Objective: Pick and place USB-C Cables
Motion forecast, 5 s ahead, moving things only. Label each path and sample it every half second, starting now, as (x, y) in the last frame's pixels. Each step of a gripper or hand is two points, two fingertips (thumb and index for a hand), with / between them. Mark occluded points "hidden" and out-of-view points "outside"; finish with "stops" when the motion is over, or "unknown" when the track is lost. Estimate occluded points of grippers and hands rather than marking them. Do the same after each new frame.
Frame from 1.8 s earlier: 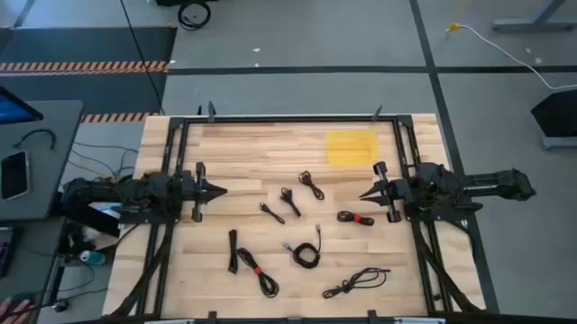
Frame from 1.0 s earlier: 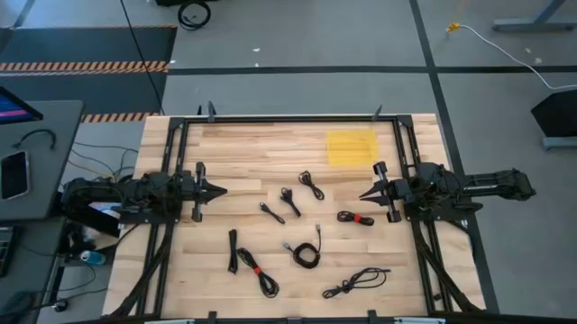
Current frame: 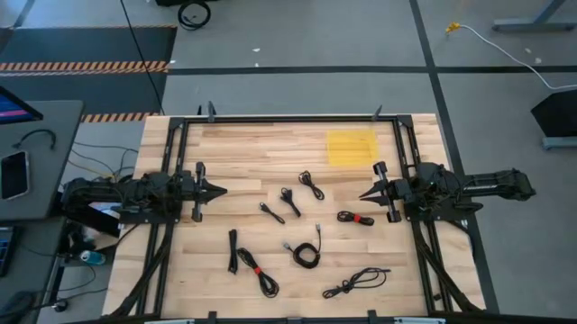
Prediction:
robot's left gripper: (227, 191)/(227, 192) (227, 190)/(227, 191) (221, 182)/(221, 184) (175, 160)/(175, 162) (169, 159)/(169, 160) (170, 159)/(170, 160) (172, 159)/(172, 161) (175, 160)/(174, 162) (176, 161)/(176, 162) (182, 162)/(182, 164) (184, 163)/(183, 164)
robot's right gripper: (359, 199)/(359, 197) (359, 199)/(359, 197) (360, 198)/(360, 196) (427, 178)/(426, 175) (435, 179)/(434, 176) (440, 164)/(440, 161) (407, 137)/(406, 132) (371, 151)/(372, 147) (350, 186)/(354, 180) (345, 223)/(350, 213) (354, 231)/(358, 220)

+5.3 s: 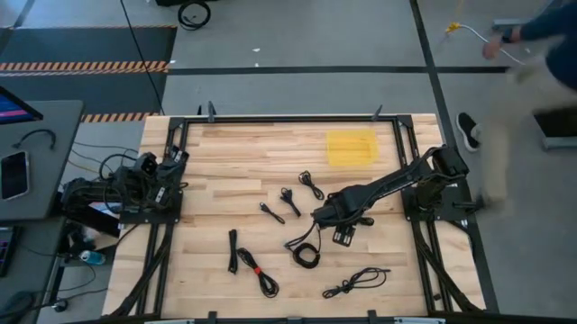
short black cable bundle with red strap: (355, 218) (357, 219) (355, 216) (337, 199) (318, 183) (347, 134) (350, 136) (350, 138) (355, 147) (353, 149) (349, 148)
hand on the right: (484, 50)/(488, 59) (465, 40)/(472, 49) outside outside outside outside outside outside outside outside outside
robot's right gripper: (347, 229)/(351, 218) (350, 226)/(354, 215) (355, 226)/(358, 219) (337, 225)/(337, 224) (321, 171)/(322, 169) (338, 125)/(339, 123) (338, 135)/(338, 134) (341, 143)/(341, 142) (348, 153)/(348, 151) (352, 153)/(352, 152) (341, 150)/(341, 149)

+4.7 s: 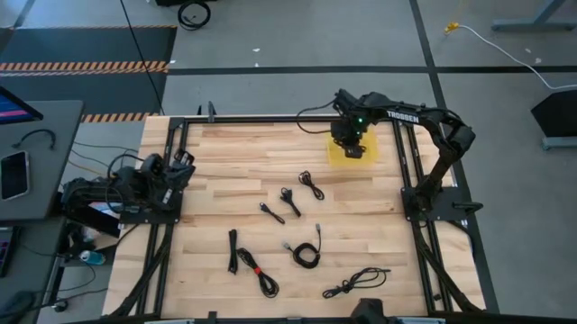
short black cable bundle with red strap: (349, 146) (349, 149) (349, 155) (350, 159) (350, 159) (350, 159) (350, 159) hidden hidden (350, 159) (350, 159)
robot's right gripper: (342, 149)/(342, 147) (342, 153)/(341, 152) (345, 161)/(345, 160) (342, 159)/(341, 153) (325, 133)/(325, 126) (314, 164)/(314, 157) (303, 186)/(307, 180) (312, 190)/(319, 182) (314, 195)/(321, 188) (316, 200)/(323, 193) (317, 198)/(323, 193)

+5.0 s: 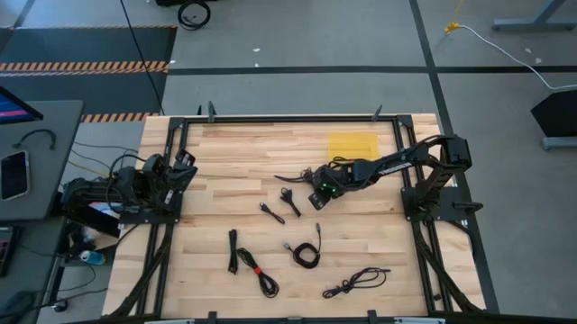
looped black cable bundle: (314, 184) (299, 175) (325, 151) (346, 146) (353, 153) stops
robot's left gripper: (198, 168)/(197, 170) (198, 168)/(197, 170) (198, 168)/(197, 170) (198, 168)/(197, 169) (198, 168)/(197, 170) (198, 168)/(197, 170) (199, 165)/(199, 166) (227, 160)/(227, 161) (267, 162)/(267, 163) (244, 152)/(245, 153) (243, 151)/(244, 152)
robot's right gripper: (317, 198)/(323, 193) (300, 193)/(301, 192) (356, 149)/(356, 148) (364, 146)/(364, 145) (369, 163)/(369, 162) (367, 165)/(368, 161) (359, 153)/(360, 147) (323, 117)/(326, 111) (341, 124)/(343, 117) (354, 162)/(357, 155) (354, 172)/(356, 166)

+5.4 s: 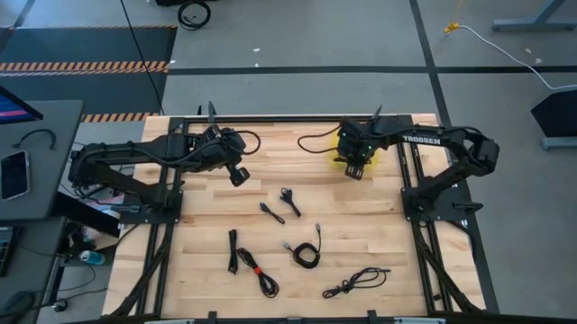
short black cable bundle with red strap: (350, 159) (350, 159) (350, 159) (342, 176) (335, 192) (333, 200) (334, 202) stops
looped black cable bundle: (355, 155) (355, 155) (355, 155) (348, 171) (340, 187) hidden hidden hidden hidden (340, 200) (340, 200)
yellow plastic bin: (353, 151) (353, 151) (353, 151) (344, 168) (335, 184) (331, 192) (332, 195) stops
robot's left gripper: (243, 151)/(244, 152) (243, 151)/(244, 152) (243, 151)/(244, 152) (243, 151)/(244, 152) (243, 151)/(244, 152) (243, 151)/(244, 152) (243, 151)/(244, 152) (243, 151)/(244, 152) (244, 154)/(245, 156) (257, 195)/(258, 206) (269, 209)/(265, 219)
robot's right gripper: (350, 166)/(352, 160) (349, 166)/(351, 160) (353, 171)/(354, 167) (343, 171)/(343, 171) (335, 202)/(335, 201) (340, 217)/(340, 217) (337, 220)/(337, 220) (336, 218)/(336, 214) (311, 210)/(311, 206) (300, 171)/(299, 165) (328, 153)/(325, 146)

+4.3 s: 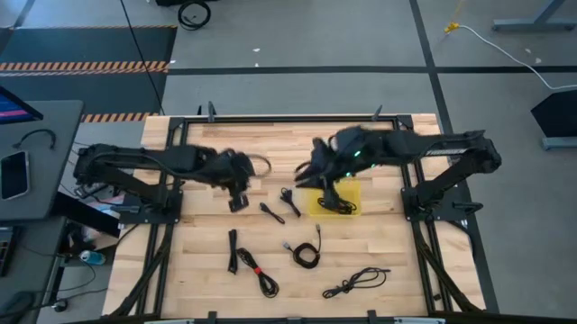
robot's left gripper: (250, 182)/(251, 187) (262, 206)/(259, 217) (276, 208)/(272, 218) (274, 210)/(269, 220) (266, 211)/(261, 221) (266, 214)/(264, 219) (281, 208)/(281, 210) (330, 190)/(330, 191) (339, 203)/(339, 205) (335, 200)/(335, 201) (330, 200)/(330, 201)
robot's right gripper: (297, 187)/(296, 181) (313, 159)/(311, 152) (354, 142)/(351, 134) (402, 118)/(397, 111) (403, 118)/(399, 110) (400, 120)/(395, 112) (400, 119)/(396, 112) (400, 119)/(396, 112) (391, 122)/(387, 115) stops

